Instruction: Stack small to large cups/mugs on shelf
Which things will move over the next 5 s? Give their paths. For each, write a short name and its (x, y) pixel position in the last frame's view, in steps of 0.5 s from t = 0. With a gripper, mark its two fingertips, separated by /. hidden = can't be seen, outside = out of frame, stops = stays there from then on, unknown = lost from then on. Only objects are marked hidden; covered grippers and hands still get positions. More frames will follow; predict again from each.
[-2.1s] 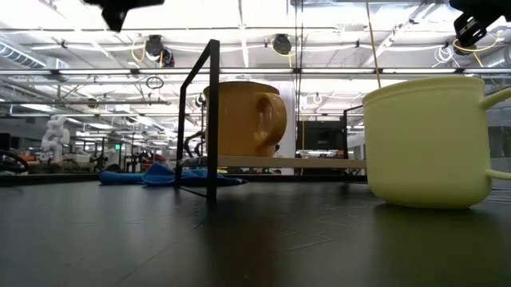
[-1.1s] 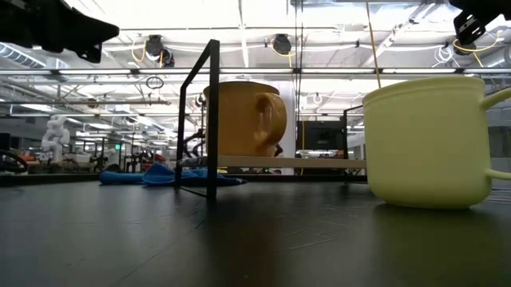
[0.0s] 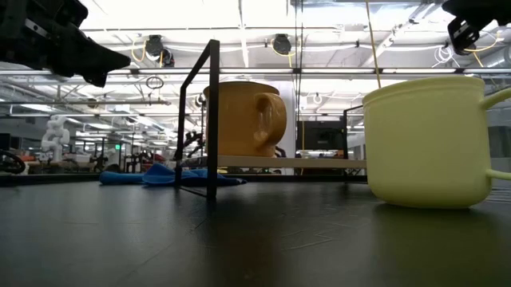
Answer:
right gripper: (442, 5)/(443, 9) (436, 0)/(438, 2) (425, 0)/(422, 2) (421, 0)/(414, 0) outside outside outside outside outside (387, 46)/(377, 42) (386, 46)/(376, 42)

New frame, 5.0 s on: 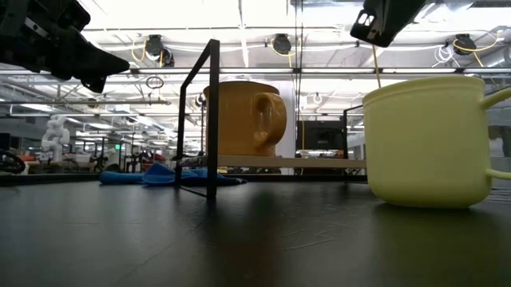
right gripper: (386, 46)/(376, 42) (386, 46)/(376, 43) (384, 50)/(377, 46) (386, 56)/(378, 52) (394, 71)/(380, 68) (411, 96)/(383, 95) (415, 110)/(386, 108) (415, 112)/(386, 109) stops

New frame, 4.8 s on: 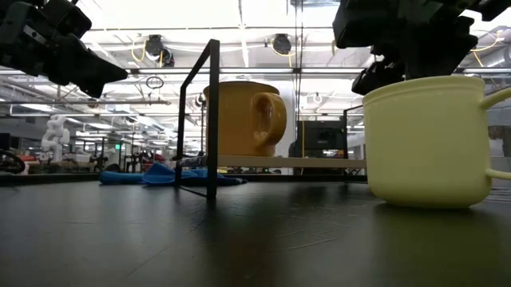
pale yellow mug: (435, 142) (435, 142) (447, 136) (454, 133) (452, 124) (441, 100) (422, 77) (403, 53) (379, 56) (353, 65) (346, 68)
right gripper: (415, 114)/(387, 112) (413, 114)/(390, 112) (408, 114)/(395, 112) (405, 114)/(398, 112) (403, 106)/(397, 105) (396, 85)/(390, 85) (384, 62)/(379, 62) (373, 38)/(368, 40) (356, 43)/(352, 44) (339, 54)/(335, 55) (334, 57)/(331, 57)

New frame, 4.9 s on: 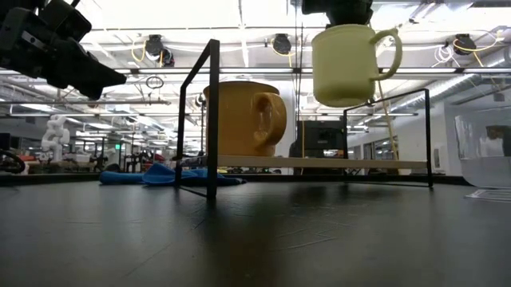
pale yellow mug: (350, 65) (333, 77) (320, 94) (311, 120) (308, 120) (305, 119) (303, 121) (303, 125) stops
right gripper: (336, 54)/(333, 55) (325, 67)/(323, 67) (316, 85)/(314, 85) (307, 112)/(305, 112) (305, 111)/(303, 111) (303, 111)/(301, 111) (303, 113)/(301, 113) (303, 117)/(301, 117) stops

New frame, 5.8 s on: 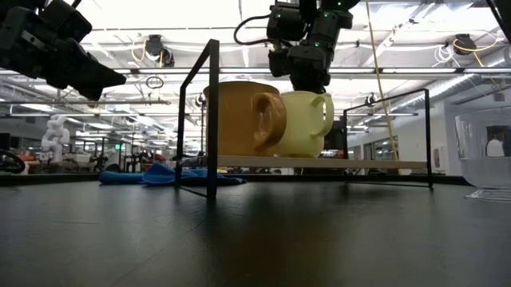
pale yellow mug: (302, 124) (301, 125) (300, 127) (305, 126) (315, 128) stops
right gripper: (302, 115)/(299, 115) (302, 116)/(299, 116) (302, 119)/(299, 119) (309, 119)/(301, 118) (311, 121)/(299, 120) (311, 121)/(299, 120) (316, 111)/(306, 110) (329, 86)/(322, 85) (341, 61)/(338, 60) (363, 55)/(359, 54) (384, 49)/(381, 48)

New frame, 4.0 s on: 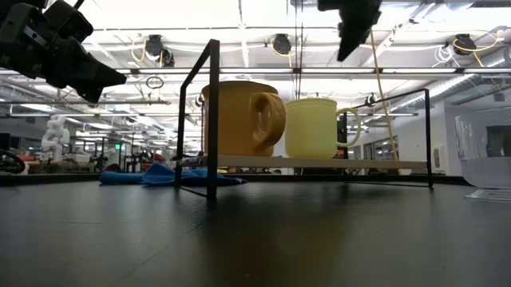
right gripper: (341, 61)/(338, 60) (363, 55)/(359, 54) (384, 49)/(381, 48) (404, 69)/(400, 68) (423, 89)/(419, 88) (445, 101)/(430, 97) (454, 85)/(434, 76) (463, 88)/(443, 61) (465, 94)/(445, 66) (475, 73)/(453, 43) (483, 70)/(468, 58)

